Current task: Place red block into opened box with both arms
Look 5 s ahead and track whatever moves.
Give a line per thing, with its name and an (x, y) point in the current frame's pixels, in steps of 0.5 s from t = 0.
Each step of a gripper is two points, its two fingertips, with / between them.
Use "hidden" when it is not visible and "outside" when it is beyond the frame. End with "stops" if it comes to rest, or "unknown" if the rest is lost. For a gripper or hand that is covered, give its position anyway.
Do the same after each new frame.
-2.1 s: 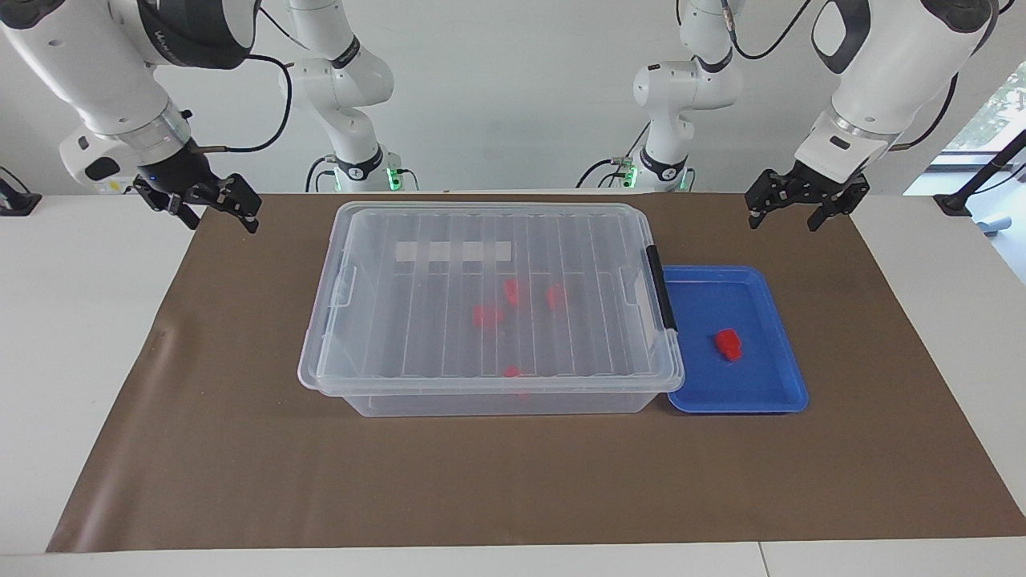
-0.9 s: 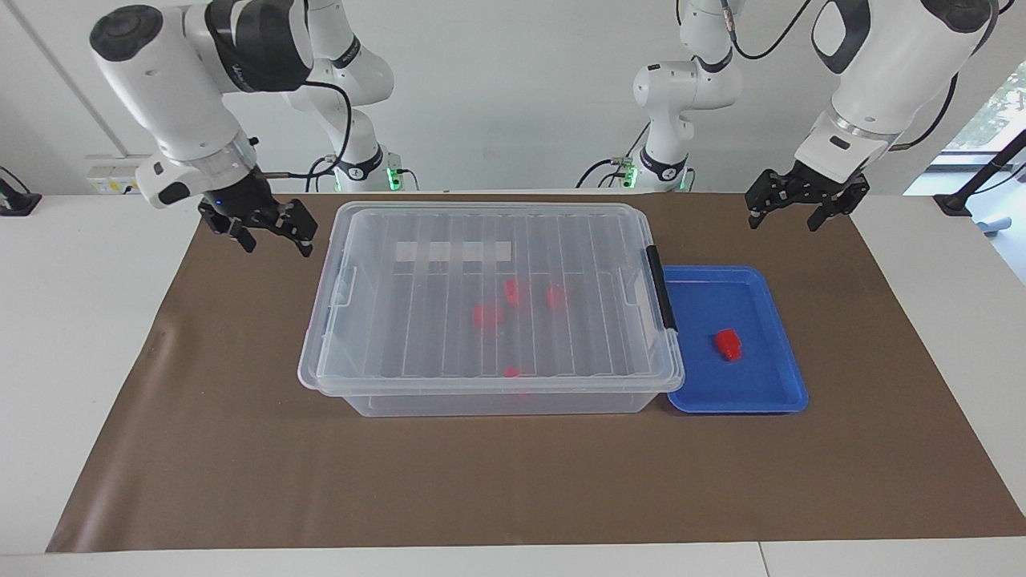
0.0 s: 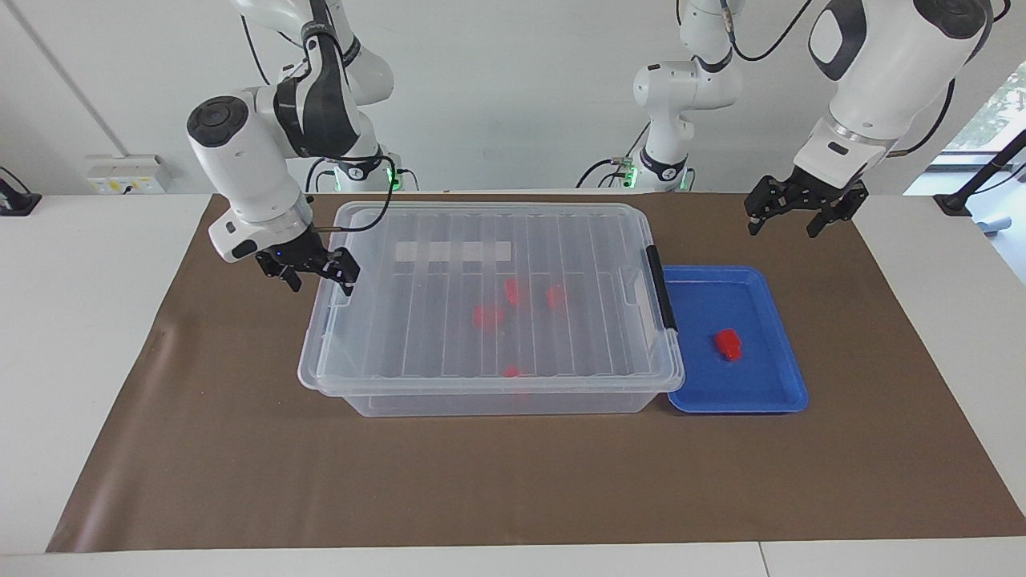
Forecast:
clear plastic lid: (491, 293) (490, 293) (475, 293) (444, 293) (414, 293) (378, 291) (357, 290) (345, 290) stops
red block: (728, 343) (728, 343) (728, 343) (728, 343) (728, 344) (736, 340) (728, 316) (658, 285) (591, 316) (585, 348) (585, 349)
robot's left gripper: (759, 230)/(814, 231) (742, 272)/(794, 273) (717, 316)/(762, 314) (704, 335)/(745, 332) (710, 337)/(734, 334) (726, 339)/(740, 337) (742, 295)/(758, 294) (646, 274)/(663, 274) (580, 310)/(595, 309) (576, 342)/(590, 341) (569, 340)/(613, 336)
robot's right gripper: (299, 288)/(347, 292) (290, 291)/(338, 293) (266, 295)/(315, 294) (234, 297)/(284, 294) (206, 298)/(257, 293) (170, 294)/(223, 288) (146, 291)/(200, 284) (136, 289)/(191, 282) (147, 269)/(205, 261) (205, 238)/(263, 234) (203, 237)/(260, 234)

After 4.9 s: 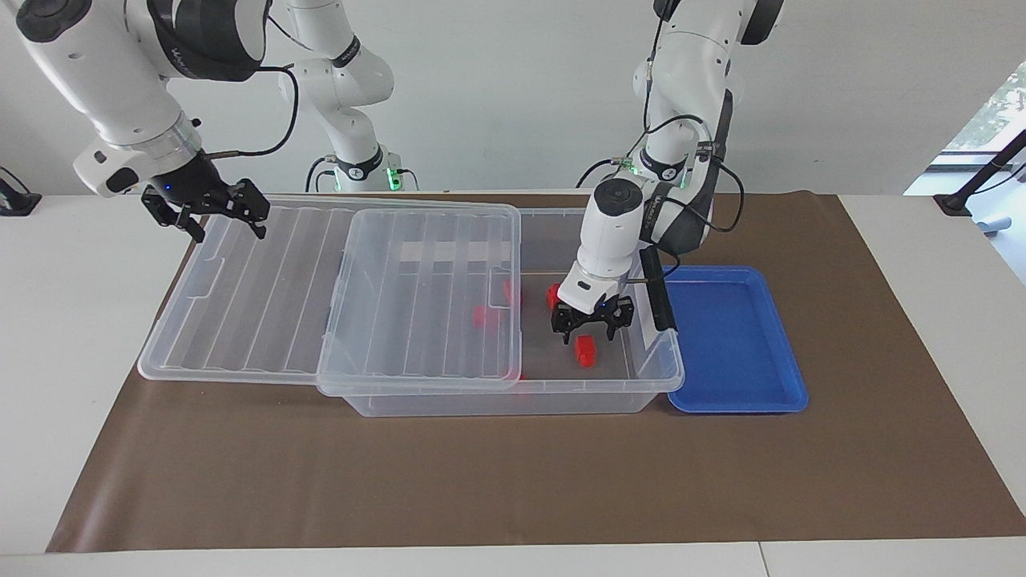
clear plastic lid: (345, 290) (345, 290) (345, 290) (345, 290) (346, 290) (389, 293) (423, 293) (462, 293) (477, 293) (487, 293) (491, 293)
robot's left gripper: (569, 342)/(608, 339) (580, 312)/(627, 308) (645, 290)/(692, 283) (718, 280)/(769, 276) (751, 255)/(804, 252) (751, 236)/(805, 236) (750, 234)/(804, 234) (750, 233)/(803, 233) (774, 231)/(828, 231) stops
robot's right gripper: (202, 237)/(260, 234) (203, 238)/(260, 235) (177, 263)/(192, 262) (165, 284)/(165, 284) (171, 288)/(172, 288) (216, 297)/(217, 297) (247, 301)/(248, 301) (287, 302)/(287, 302) (301, 301)/(302, 301) (313, 300)/(313, 300) (296, 282)/(296, 282)

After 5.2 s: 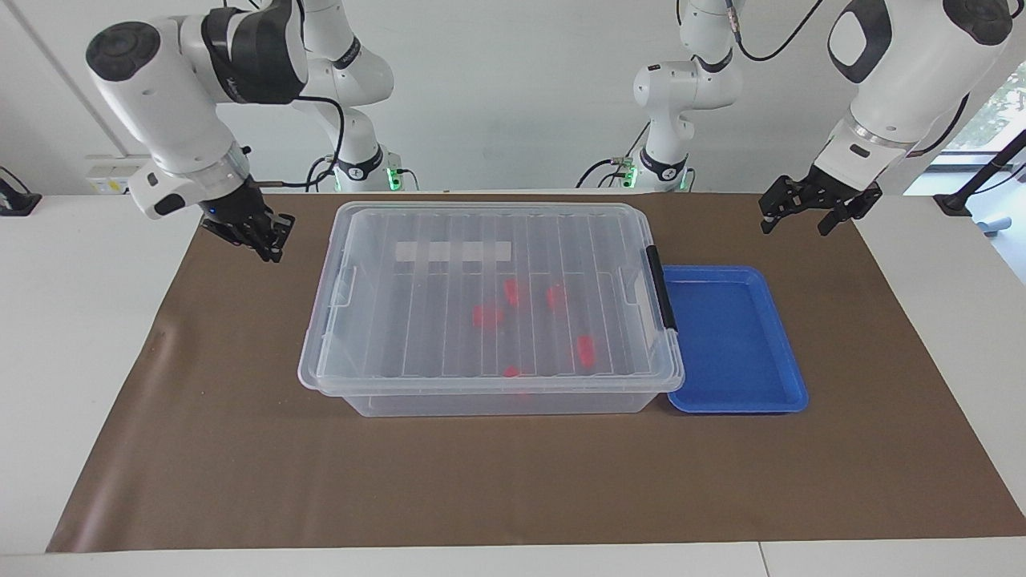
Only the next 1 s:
robot's right gripper: (267, 255)/(275, 256) (200, 235)/(251, 239) (201, 237)/(257, 241)

